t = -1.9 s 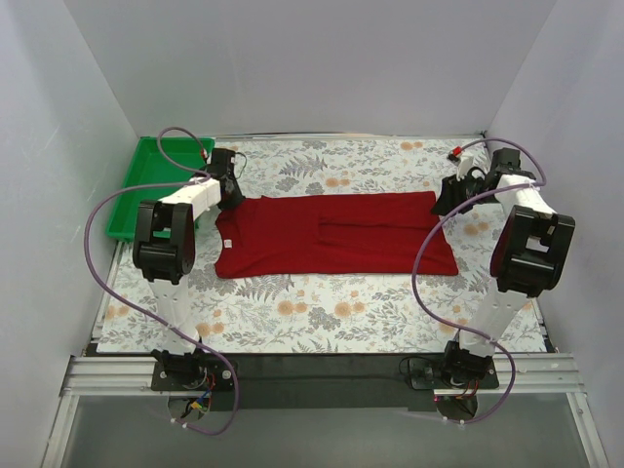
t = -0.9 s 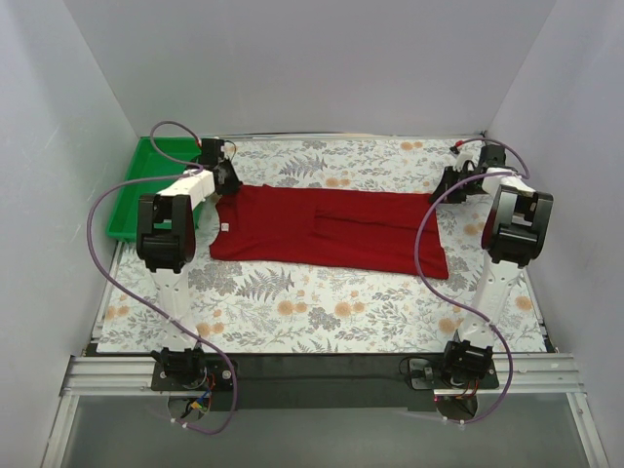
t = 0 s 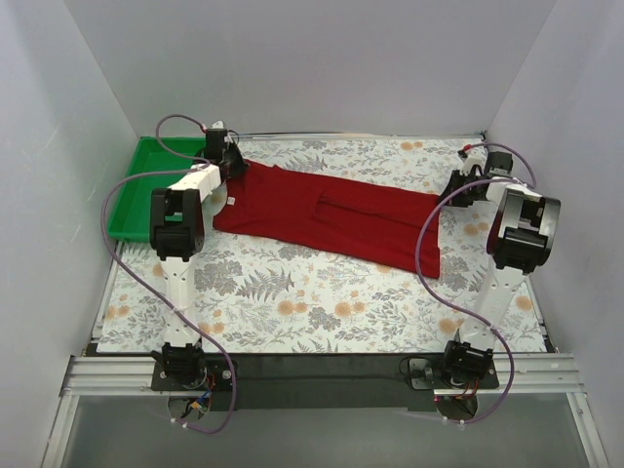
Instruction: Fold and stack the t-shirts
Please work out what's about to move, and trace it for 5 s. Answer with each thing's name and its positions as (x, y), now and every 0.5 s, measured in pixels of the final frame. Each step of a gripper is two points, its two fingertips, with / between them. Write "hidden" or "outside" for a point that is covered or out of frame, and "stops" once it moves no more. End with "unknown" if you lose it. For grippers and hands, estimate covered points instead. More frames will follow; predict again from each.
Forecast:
red t-shirt: (328, 214) (334, 215) (337, 216) (337, 216) (337, 216) (337, 216) (337, 216) (337, 216) (337, 216) (338, 218) (336, 224)
robot's left gripper: (244, 167)/(246, 166) (269, 153)/(273, 151) (260, 148)/(276, 140) (240, 195)/(256, 186) (232, 220)/(246, 209) (230, 204)/(241, 195) (229, 206)/(237, 199) (231, 203)/(234, 200) (230, 202)/(233, 201) (227, 202)/(229, 201) (222, 208)/(224, 206)
robot's right gripper: (437, 203)/(439, 203) (445, 225)/(447, 225) (447, 224)/(459, 224) (419, 242)/(428, 229) (378, 273)/(381, 255) (383, 278)/(388, 261) (399, 281)/(404, 263) (412, 291)/(416, 277) (415, 288)/(416, 284) (420, 291)/(420, 289) (422, 294)/(423, 292)

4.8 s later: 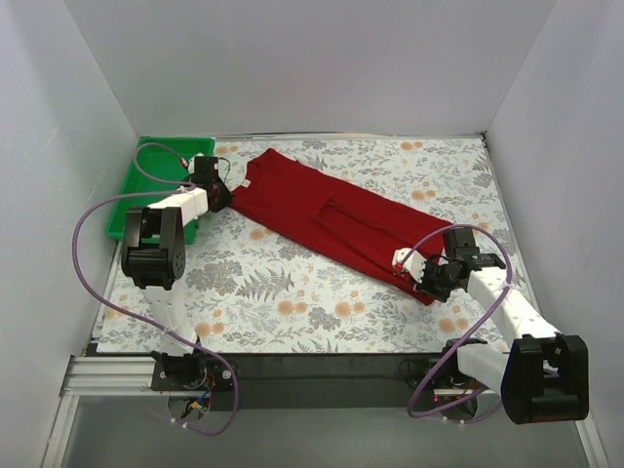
red t-shirt: (338, 221) (336, 227) (336, 230) (335, 230) (335, 230) (339, 229) (346, 226) (359, 224) (381, 223) stops
robot's left gripper: (225, 203)/(228, 201) (221, 210)/(224, 208) (223, 208)/(230, 204) (220, 187)/(240, 177) (214, 215)/(236, 205) (212, 225)/(234, 213) (216, 234)/(237, 222) (226, 236)/(244, 224) (284, 253)/(300, 242) (306, 233)/(317, 216) (299, 197)/(302, 190)
robot's right gripper: (423, 293)/(423, 291) (421, 301)/(421, 299) (419, 286)/(421, 270) (386, 210)/(394, 201) (365, 205)/(373, 198) (350, 199)/(356, 195) (352, 198)/(352, 198) (393, 191)/(394, 190) (427, 193)/(438, 192) (427, 218)/(439, 213) (429, 221)/(440, 216)

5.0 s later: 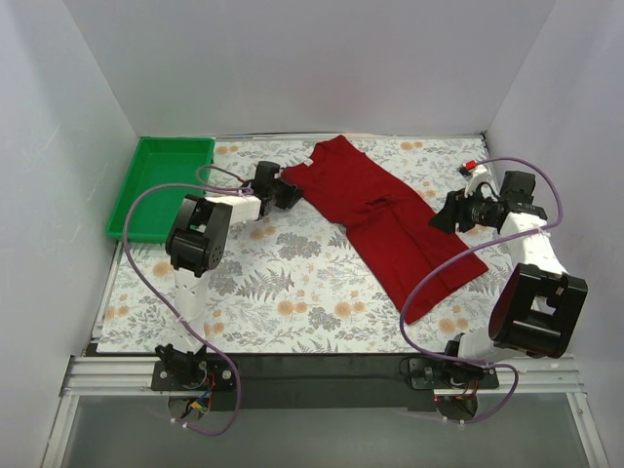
red t-shirt: (385, 223) (374, 222) (348, 215) (348, 215) (348, 215) (348, 216) (338, 240) stops
robot's left gripper: (299, 197)/(302, 191) (279, 190)/(281, 188) (253, 188)/(262, 177) (312, 249)/(323, 239) (341, 279)/(352, 269) (345, 279)/(348, 277) (322, 310)/(328, 304) (316, 268)/(339, 274) (331, 302)/(341, 334) (348, 321)/(356, 352) (353, 319)/(363, 344)
robot's right gripper: (429, 221)/(440, 216) (431, 221)/(442, 216) (432, 221)/(443, 216) (432, 222)/(444, 216) (431, 231)/(442, 225) (431, 231)/(442, 225) (430, 231)/(442, 225) (419, 266)/(424, 240) (426, 313)/(419, 287) stops

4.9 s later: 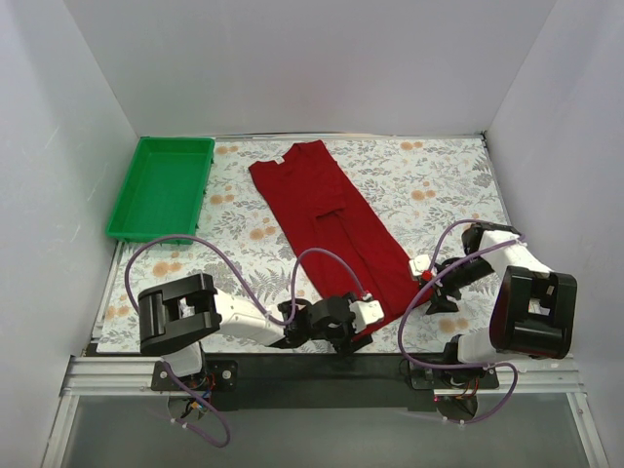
red t-shirt: (338, 240) (338, 240) (337, 239) (336, 239) (332, 243) (331, 241) (330, 238) (329, 235) (328, 232) stops
robot's left gripper: (354, 319)/(363, 345) (350, 321)/(360, 343) (346, 323)/(355, 341) (348, 328)/(350, 331) (343, 340)/(345, 343) (344, 332)/(346, 335) (341, 327)/(343, 330) (338, 321)/(340, 324) (335, 316)/(337, 319) (333, 312)/(335, 315) (331, 307)/(333, 309)
robot's right gripper: (426, 313)/(419, 291) (422, 313)/(416, 296) (416, 304)/(414, 301) (414, 301)/(413, 300) (411, 291)/(410, 289) (408, 278)/(407, 277) (404, 271)/(404, 269) (399, 262)/(398, 261) (394, 255)/(393, 254) (389, 249)/(388, 247) (382, 240)/(382, 239)

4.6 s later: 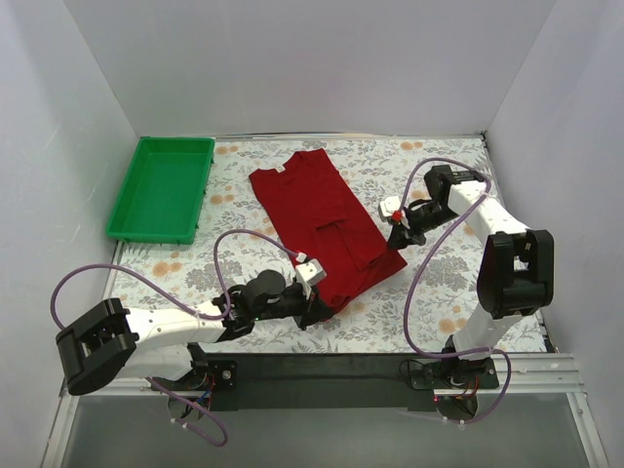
red t-shirt: (327, 229) (326, 227) (325, 225) (323, 221) (321, 217) stops
robot's left gripper: (332, 311)/(334, 314) (329, 303)/(331, 306) (313, 279)/(316, 281) (304, 256)/(306, 257) (295, 247)/(297, 248) (293, 241)/(295, 241) (288, 232)/(291, 232) (287, 234)/(290, 234) (288, 232)/(290, 232) (288, 231)/(291, 231) (263, 199)/(283, 200)
robot's right gripper: (387, 247)/(387, 246) (380, 237)/(380, 235) (370, 226)/(369, 225) (368, 217)/(368, 215) (360, 207)/(360, 206) (358, 205)/(358, 204) (352, 200)/(353, 199) (350, 198)/(350, 197) (351, 197)/(351, 196) (350, 199)/(352, 196) (348, 180)/(357, 172)

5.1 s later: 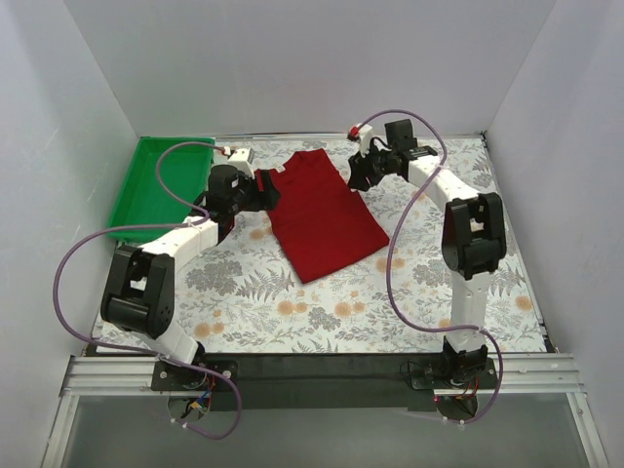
red t-shirt: (319, 214) (319, 214) (318, 214) (317, 214) (317, 214) (317, 214) (317, 214) (317, 214) (316, 217) (319, 231) (332, 261)
robot's left gripper: (259, 193)/(280, 194) (291, 243)/(308, 258) (305, 269)/(317, 288) (310, 267)/(322, 285) (312, 266)/(324, 283) (308, 266)/(321, 282) (298, 269)/(310, 287) (298, 266)/(308, 282) (307, 267)/(309, 272) (310, 287)/(313, 292) (330, 335)/(331, 340)
robot's right gripper: (349, 186)/(356, 176) (375, 251)/(373, 230) (381, 254)/(374, 235) (381, 255)/(375, 239) (380, 252)/(376, 239) (380, 252)/(376, 240) (380, 251)/(376, 239) (380, 251)/(376, 239) (378, 247)/(377, 242) (386, 260)/(386, 258) (405, 291)/(405, 289)

